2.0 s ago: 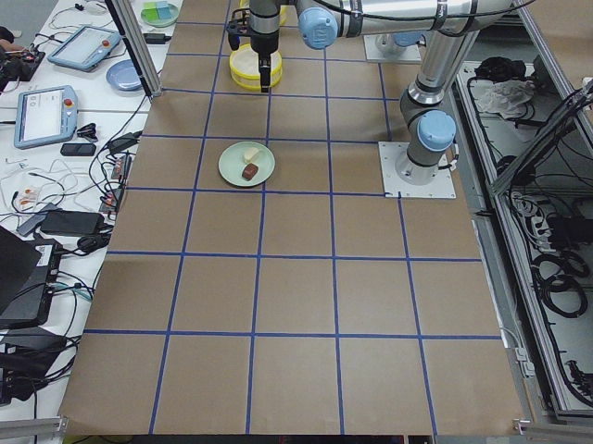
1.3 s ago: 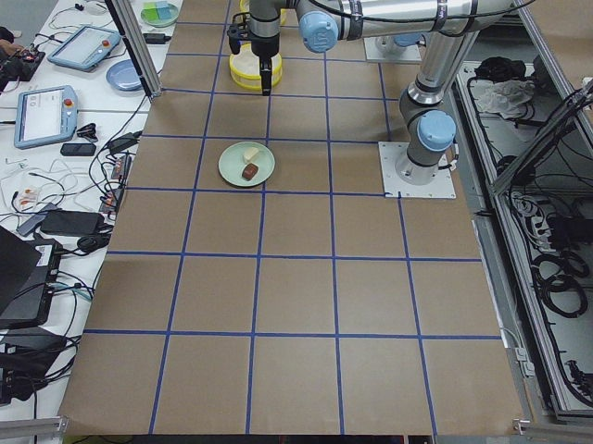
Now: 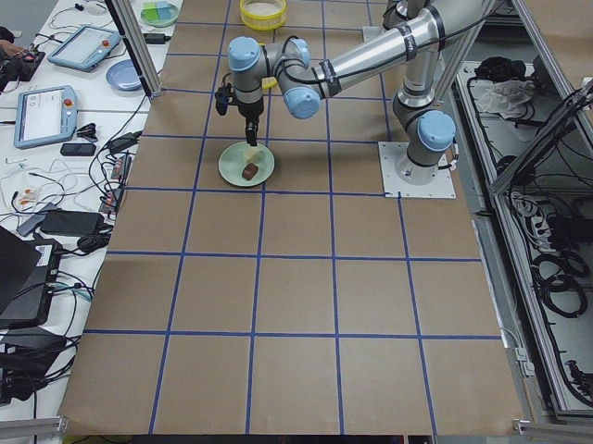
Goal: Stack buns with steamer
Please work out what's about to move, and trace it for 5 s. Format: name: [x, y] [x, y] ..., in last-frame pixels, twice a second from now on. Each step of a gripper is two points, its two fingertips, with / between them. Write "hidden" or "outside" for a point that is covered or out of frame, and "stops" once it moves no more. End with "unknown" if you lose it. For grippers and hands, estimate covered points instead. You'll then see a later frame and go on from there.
white bun: [251, 154] [251, 154] [251, 154] [251, 153] [250, 142] [246, 109] [243, 77] hidden hidden hidden hidden
robot's left gripper: [254, 146]/[256, 124] [243, 158]/[248, 137] [242, 165]/[249, 145] [245, 162]/[252, 144] [248, 156]/[249, 152] [234, 125]/[235, 122] [234, 79]/[234, 77] [245, 65]/[245, 63] [253, 70]/[252, 63] [251, 70]/[247, 49] [239, 83]/[238, 62]

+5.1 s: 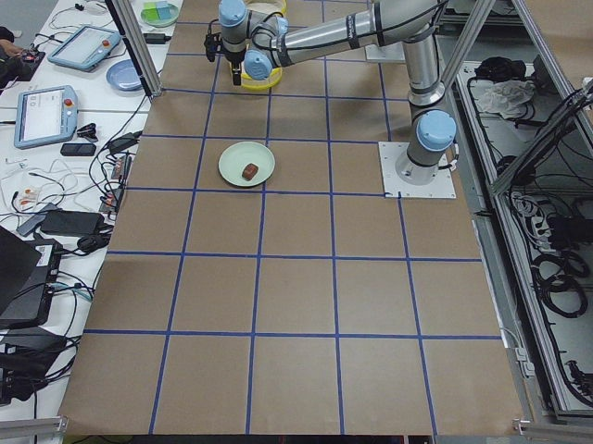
brown bun: [250, 171] [250, 171] [250, 171] [250, 171] [248, 171] [246, 172] [237, 157] [230, 138] [227, 116] [227, 102] [227, 92]
yellow steamer tier: [263, 12] [263, 12] [263, 12] [263, 12] [263, 12] [263, 12] [260, 8] [254, 6] [249, 14] [251, 32] [252, 45]
robot's left gripper: [237, 87]/[237, 66] [231, 124]/[234, 104] [237, 150]/[240, 130] [245, 166]/[248, 146] [251, 176]/[256, 158] [251, 181]/[256, 163] [247, 172]/[248, 168] [238, 148]/[238, 147] [236, 121]/[236, 121] [235, 111]/[235, 111] [235, 106]/[235, 106]
robot's right gripper: outside outside outside outside [261, 2]/outside [260, 1]/outside outside outside outside [251, 23]/[251, 22] [256, 31]/[257, 30]

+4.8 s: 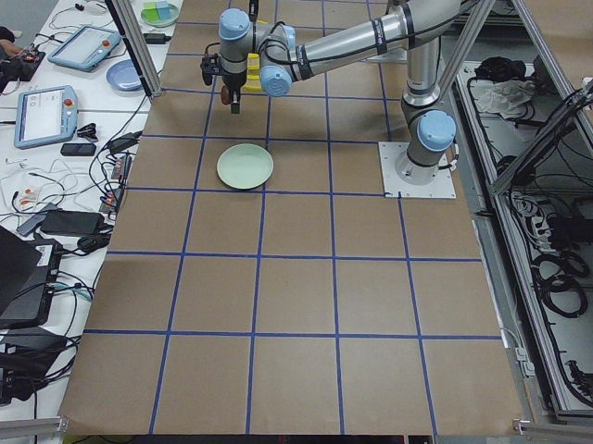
brown bun: [227, 94] [228, 89] [229, 84] [231, 78] [232, 76] [232, 75] [232, 74] [242, 59] [251, 44] [253, 47] [253, 52]
yellow steamer tier: [252, 42] [253, 48] [254, 53] stops
robot's left gripper: [235, 108]/[235, 108] [235, 104]/[235, 104] [237, 98]/[237, 98] [239, 91]/[239, 91] [239, 90]/[239, 90] [239, 90]/[239, 90] [238, 87]/[238, 87] [245, 64]/[245, 64] [257, 52]/[257, 52] [259, 54]/[259, 53] [261, 57]/[259, 41]
robot's right gripper: [255, 30]/[255, 29] [257, 32]/[258, 31] [259, 36]/[259, 35] [257, 35]/[257, 34] [257, 36]/[257, 35] [258, 38]/[258, 37] [257, 38]/[258, 33] [253, 16]/[256, 3] outside outside outside

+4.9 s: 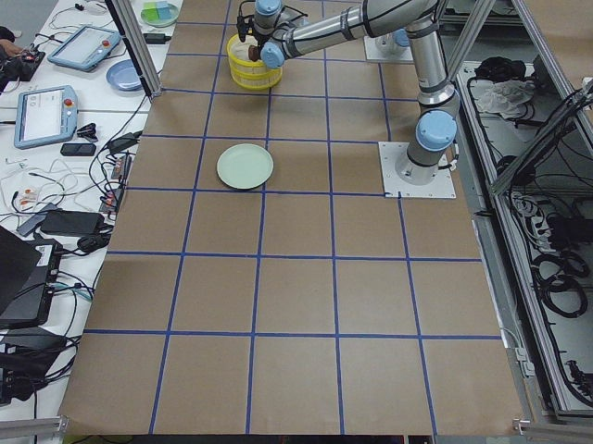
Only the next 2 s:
brown bun: [254, 53] [247, 47] [241, 42] stops
robot's left gripper: [261, 58]/[259, 43] [259, 54]/[256, 32] [248, 65]/[247, 44] [241, 91]/[242, 71] [261, 83]/[262, 64]

